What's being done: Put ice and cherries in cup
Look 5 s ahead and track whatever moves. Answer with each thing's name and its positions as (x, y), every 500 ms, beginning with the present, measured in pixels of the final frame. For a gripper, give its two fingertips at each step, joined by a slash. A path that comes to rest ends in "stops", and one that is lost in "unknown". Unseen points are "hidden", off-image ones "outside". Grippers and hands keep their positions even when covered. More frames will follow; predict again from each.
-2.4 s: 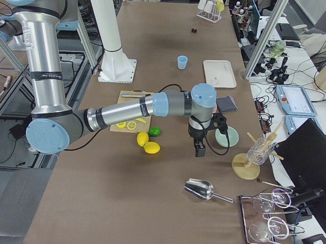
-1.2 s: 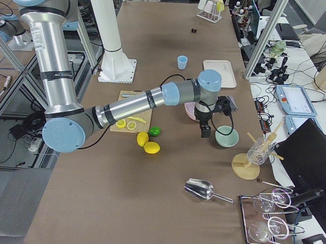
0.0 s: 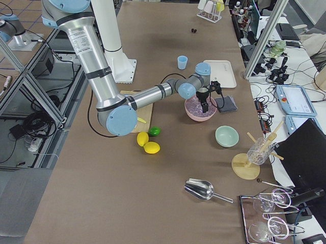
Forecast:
clear ice cube: (202, 113) (202, 113) (202, 113) (201, 112) (201, 111) (199, 97) (197, 80) (193, 65) (187, 53) hidden hidden
robot's left gripper: outside outside outside outside outside outside outside outside stops
robot's right gripper: (200, 101)/(204, 112) (199, 103)/(202, 113) (198, 107)/(201, 115) (199, 110)/(200, 114) (199, 109)/(200, 112) (201, 104)/(202, 107) (201, 80)/(202, 83) (190, 57)/(190, 59) (189, 52)/(188, 54) (187, 54)/(187, 57) (190, 51)/(190, 59)

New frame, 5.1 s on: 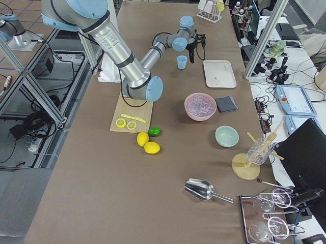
robot's right gripper: (192, 53)/(193, 62) (199, 85)/(203, 95) (200, 97)/(207, 106) (198, 100)/(205, 109) (198, 101)/(205, 110) (199, 103)/(205, 112) (199, 105)/(204, 113) (199, 106)/(204, 113) (199, 107)/(203, 113) (201, 108)/(202, 110) (202, 94)/(203, 97)

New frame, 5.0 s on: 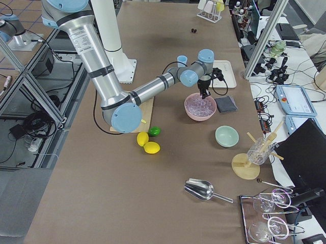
robot's right gripper: (202, 95)/(203, 97) (195, 67)/(196, 69) (186, 55)/(187, 57) (182, 55)/(183, 57) (182, 54)/(183, 58) (189, 48)/(191, 56) (205, 72)/(206, 81) (214, 94)/(213, 104) (209, 102)/(208, 113) (204, 100)/(204, 111) (204, 102)/(204, 112)

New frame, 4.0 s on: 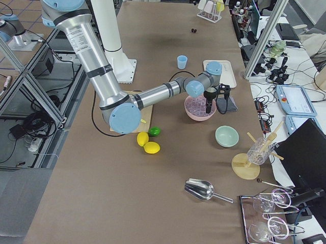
clear ice cube: (207, 111) (207, 111) (207, 111) (207, 111) (207, 111) (207, 111) (204, 97) (200, 78) (196, 59) (190, 53) (186, 55)
robot's left gripper: (199, 1)/(195, 5) (199, 1)/(195, 5) (199, 1)/(195, 6) (199, 2)/(195, 6) (199, 2)/(195, 6) (199, 2)/(195, 6) (199, 3)/(195, 7) (200, 8)/(196, 13) (202, 17)/(197, 21) stops
robot's right gripper: (209, 102)/(208, 113) (204, 101)/(204, 111) (204, 103)/(204, 112) (204, 106)/(204, 113) (205, 108)/(205, 114) (205, 109)/(205, 112) (207, 102)/(207, 105) (204, 80)/(204, 83) (193, 57)/(193, 59) (187, 52)/(187, 54) (182, 55)/(182, 57)

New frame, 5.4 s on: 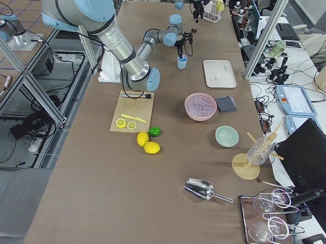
pair of dark cherries: (194, 30) (194, 30) hidden hidden hidden (195, 30) (198, 30) (192, 40) (187, 48) hidden hidden
robot's left gripper: (201, 19)/(196, 23) (199, 21)/(195, 25) (196, 24)/(192, 28) (194, 27)/(190, 31) (193, 30)/(190, 33) (193, 31)/(192, 32) (197, 30)/(196, 31) (189, 41)/(188, 42) (182, 52)/(181, 53) (177, 57)/(177, 58) (178, 56)/(176, 58)
robot's right gripper: (181, 56)/(181, 59) (186, 52)/(186, 58) (194, 56)/(194, 66) (196, 71)/(198, 82) (195, 74)/(197, 85) (192, 80)/(194, 92) (190, 88)/(193, 99) (189, 99)/(193, 111) (191, 125)/(197, 139) (189, 137)/(196, 153) (189, 139)/(196, 155)

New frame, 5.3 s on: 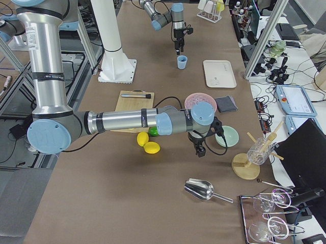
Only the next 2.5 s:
robot's left gripper: (180, 54)/(177, 56) (193, 35)/(190, 39) (200, 8)/(197, 11) outside/(188, 1) outside outside

